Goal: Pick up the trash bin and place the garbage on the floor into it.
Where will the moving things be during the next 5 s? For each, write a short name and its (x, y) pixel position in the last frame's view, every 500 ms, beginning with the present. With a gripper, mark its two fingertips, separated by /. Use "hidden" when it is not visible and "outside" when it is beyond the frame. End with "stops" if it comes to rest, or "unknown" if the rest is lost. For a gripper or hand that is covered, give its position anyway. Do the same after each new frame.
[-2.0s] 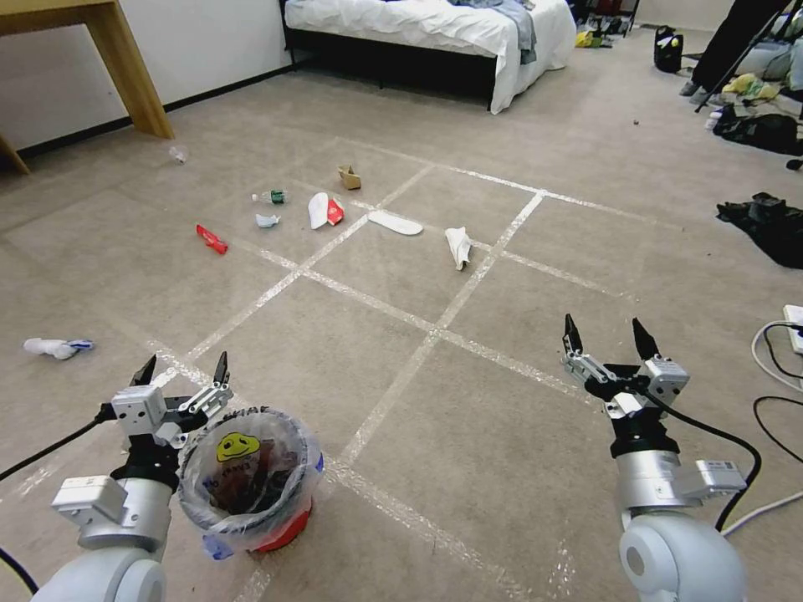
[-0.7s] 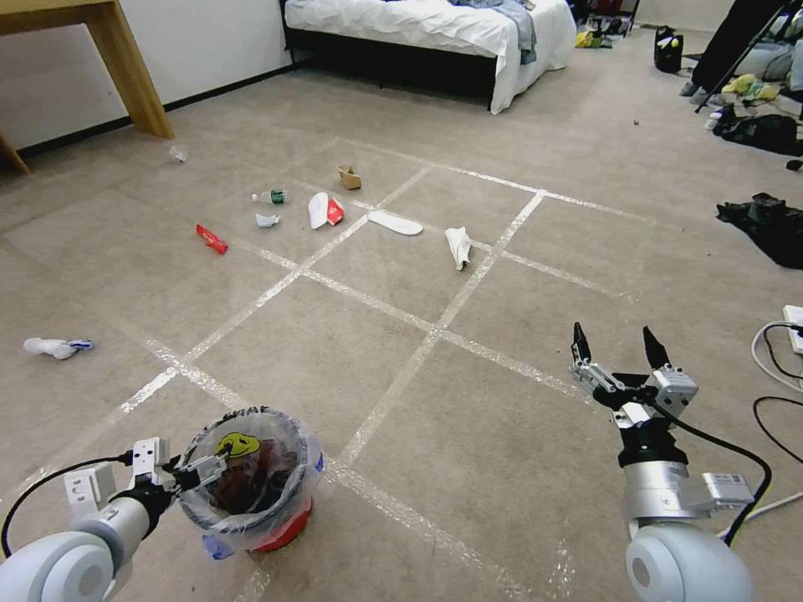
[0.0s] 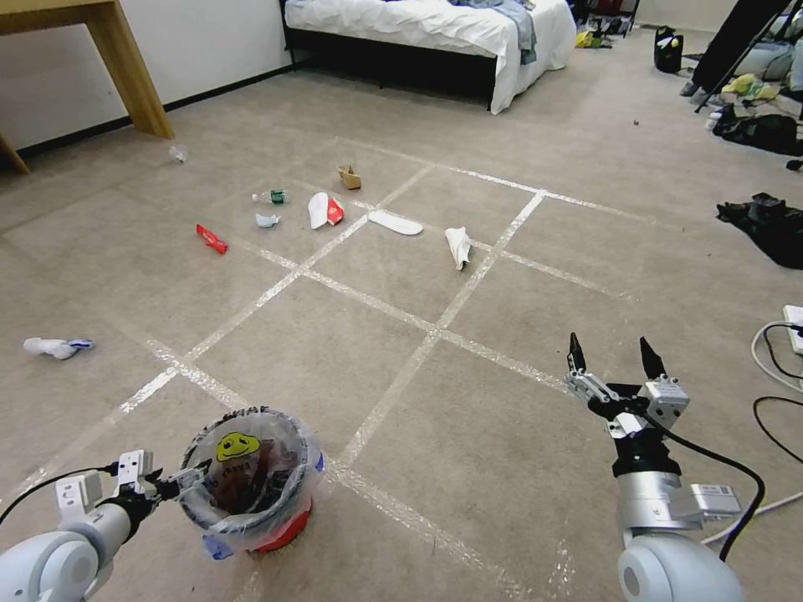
red trash bin with plastic liner: (251, 482) (250, 482) (250, 483) (248, 481) (241, 474) (222, 463) (208, 465) (208, 469) stops
white paper towel: (458, 246) (458, 246) (458, 246) (458, 246) (458, 246) (458, 246) (458, 246) (458, 246) (459, 253) (463, 269) (468, 291)
white slipper: (395, 223) (395, 223) (395, 223) (395, 223) (395, 223) (395, 223) (395, 223) (395, 223) (394, 228) (394, 242) (397, 258)
robot's left gripper: (161, 474)/(211, 463) (161, 481)/(209, 469) (183, 476)/(211, 470) (200, 474)/(201, 474) (198, 468)/(199, 468) (160, 450)/(161, 450) (146, 458)/(147, 457) (150, 461)/(151, 460) (146, 461)/(147, 461) stops
robot's right gripper: (645, 342)/(576, 336) (647, 349)/(577, 342) (646, 350)/(577, 344) (644, 348)/(576, 342) (649, 347)/(581, 340) (654, 343)/(586, 336) (662, 333)/(592, 328) (649, 339)/(580, 336) (642, 340)/(574, 338) stops

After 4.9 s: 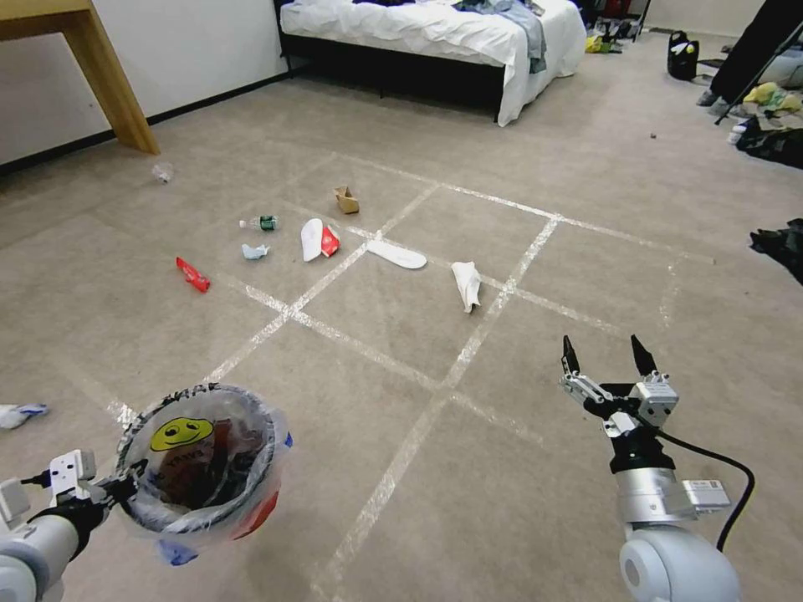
white paper towel: (467, 285) (473, 314) (479, 344) (486, 376) (492, 406) (497, 430) (499, 443) (499, 445) (499, 445) (504, 467) (504, 467)
white slipper: (397, 253) (397, 278) (397, 302) (397, 328) (397, 351) (398, 370) (398, 379) (398, 381) (398, 381) (398, 396) (398, 396)
robot's right gripper: (636, 340)/(569, 339) (636, 342)/(568, 341) (636, 344)/(568, 343) (638, 343)/(570, 342) (637, 344)/(569, 343) (638, 345)/(569, 344) (640, 344)/(571, 343) (636, 345)/(569, 342) (630, 344)/(565, 342) (631, 350)/(566, 347) (607, 450)/(553, 438)

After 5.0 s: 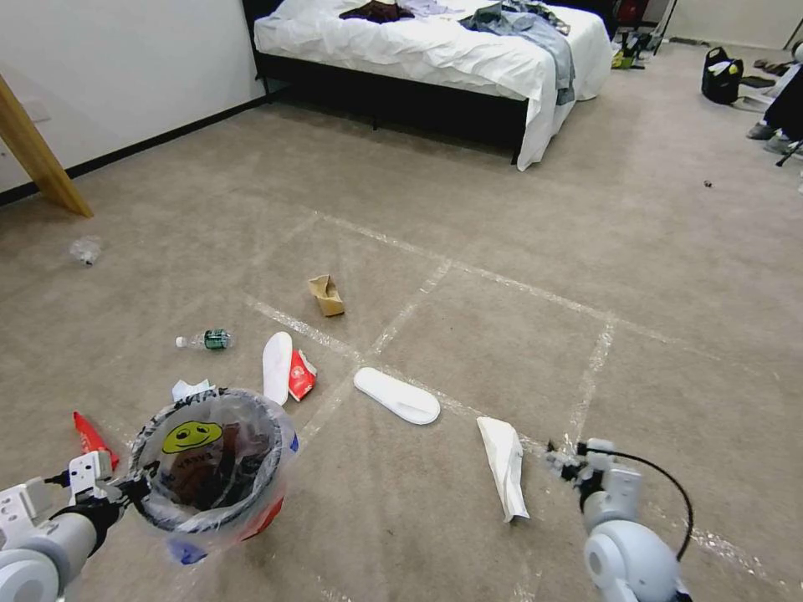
red trash bin with plastic liner: (213, 473) (211, 474) (212, 472) (214, 472) (213, 474) (215, 474) (215, 477) (234, 467) (253, 458) stops
white paper towel: (504, 467) (504, 467) (504, 467) (504, 467) (504, 467) (504, 467) (506, 465) (498, 372) (491, 280) (336, 233) (276, 307)
robot's left gripper: (156, 465)/(157, 465) (155, 467)/(156, 467) (156, 464)/(157, 463) (162, 464)/(163, 464) (157, 467)/(158, 466) (159, 466)/(160, 466) (159, 468)/(159, 468) (162, 466)/(163, 466) (196, 445)/(197, 444) (203, 438)/(204, 438) (204, 439)/(205, 439)
robot's right gripper: (607, 450)/(553, 438) (550, 490)/(505, 485) (533, 478)/(490, 475) (532, 481)/(488, 473) (516, 477)/(474, 469) (512, 480)/(486, 475) (505, 481)/(495, 479) (512, 445)/(512, 445) (474, 309)/(474, 309) (337, 281)/(337, 281) (284, 353)/(284, 353)

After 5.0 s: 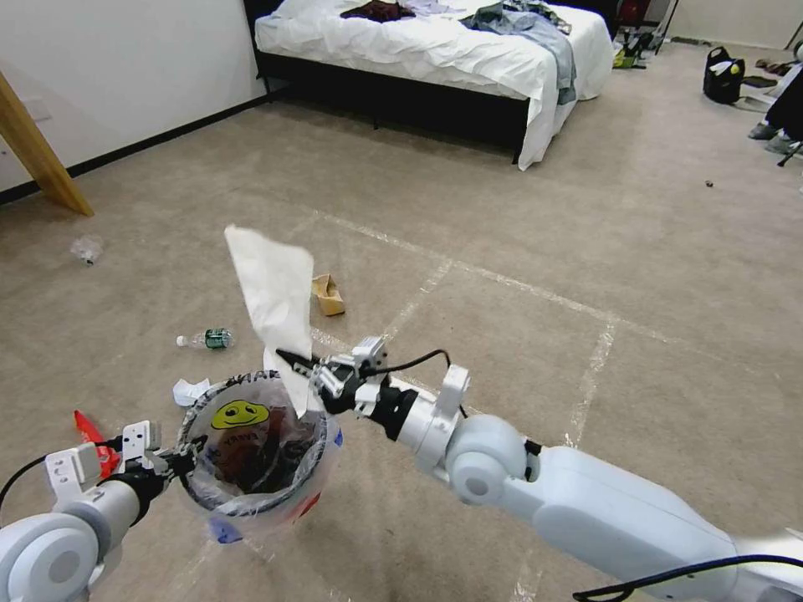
red trash bin with plastic liner: (258, 454) (258, 452) (258, 451) (257, 450) (256, 449) (255, 449) (257, 452) (252, 456) (233, 464) (218, 475) (202, 484)
white paper towel: (276, 307) (263, 334) (238, 357) (227, 375) (230, 391) (234, 417) (236, 445) (231, 450) (212, 459) (198, 470) (184, 478)
robot's left gripper: (204, 439)/(205, 439) (205, 438)/(205, 438) (204, 433)/(205, 433) (202, 435)/(203, 435) (201, 435)/(202, 435) (201, 435)/(202, 434) (202, 439)/(203, 439) (197, 441)/(198, 440) (172, 454)/(173, 454) (148, 472)/(148, 471) (137, 480)/(138, 479)
robot's right gripper: (284, 353)/(284, 353) (275, 374)/(275, 374) (257, 395)/(257, 395) (229, 412)/(229, 412) (243, 411)/(237, 417) (277, 400)/(246, 428) (290, 385)/(246, 425) (315, 270)/(265, 299) (530, 173)/(480, 178) (659, 246)/(592, 249) (626, 339)/(565, 336)

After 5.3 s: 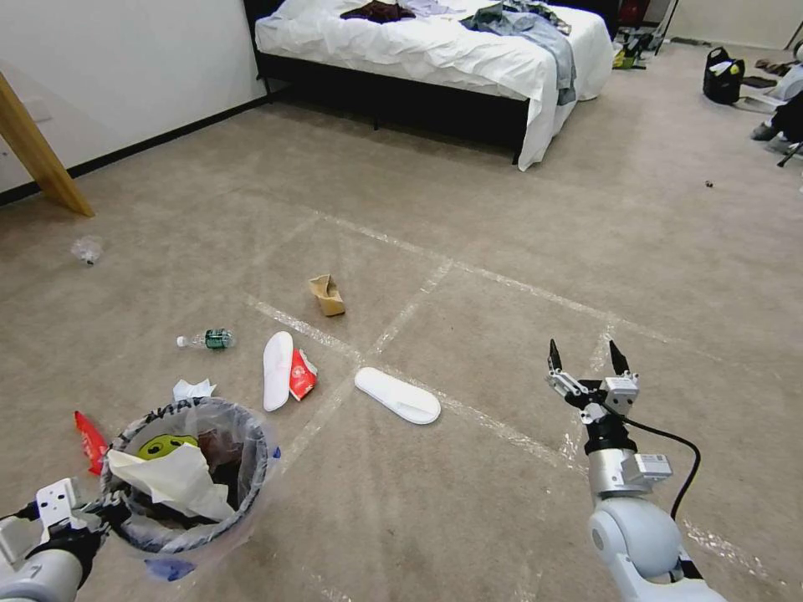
red trash bin with plastic liner: (191, 487) (180, 486) (173, 487) (171, 488) (171, 488) (174, 489) (177, 488) (179, 487) (187, 480) (178, 491) (171, 504)
white paper towel: (173, 479) (163, 479) (155, 480) (153, 480) (154, 481) (156, 482) (158, 481) (161, 480) (170, 473) (160, 483) (154, 495)
white slipper: (398, 396) (398, 396) (398, 399) (399, 411) (401, 432) (401, 448) stops
robot's left gripper: (127, 483)/(128, 482) (120, 483)/(120, 483) (108, 487)/(109, 486) (107, 486)/(108, 485) (107, 487)/(108, 487) (109, 490)/(110, 490) (113, 487)/(114, 486) (113, 489)/(114, 489) (126, 475)/(127, 475) (115, 493)/(116, 492) (109, 509)/(110, 509)
robot's right gripper: (613, 344)/(554, 342) (609, 340)/(550, 338) (594, 339)/(537, 340) (593, 341)/(536, 341) (590, 342)/(533, 343) (592, 344)/(535, 344) (591, 343)/(534, 344) (578, 339)/(522, 343) (507, 382)/(462, 399) (468, 434)/(436, 464) (421, 438)/(397, 474)

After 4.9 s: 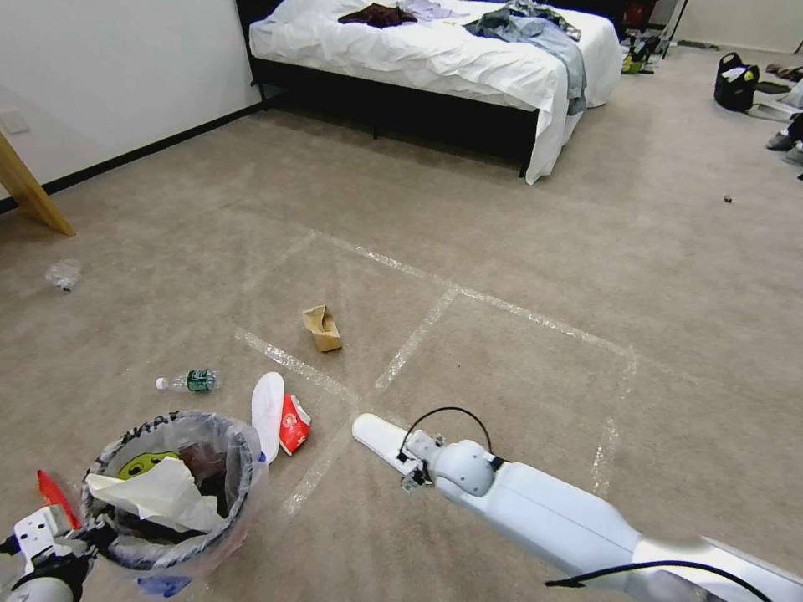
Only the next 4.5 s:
red trash bin with plastic liner: (173, 502) (166, 513) (166, 514) (167, 516) (167, 518) (168, 520) (173, 516) (190, 501) (209, 483) (218, 471)
white paper towel: (156, 493) (149, 503) (150, 504) (151, 507) (152, 511) (154, 514) (159, 511) (175, 495) (193, 475) (202, 464)
white slipper: (401, 449) (401, 449) (402, 447) (403, 443) (406, 440) (408, 437) (404, 410) (381, 336) (324, 262) (252, 241)
robot's left gripper: (112, 507)/(113, 506) (103, 517)/(104, 517) (105, 520)/(105, 520) (105, 523)/(106, 522) (106, 526)/(107, 525) (107, 529)/(108, 529) (108, 528)/(109, 527) (130, 506)/(131, 506) (148, 482)/(149, 482) (158, 469)/(159, 469)
robot's right gripper: (431, 442)/(405, 478) (420, 432)/(398, 466) (421, 428)/(398, 460) (414, 436)/(399, 456) (412, 449)/(410, 452) (413, 450)/(413, 450) (407, 431)/(406, 431) (399, 350)/(399, 350) (331, 270)/(331, 270) (276, 280)/(276, 280)

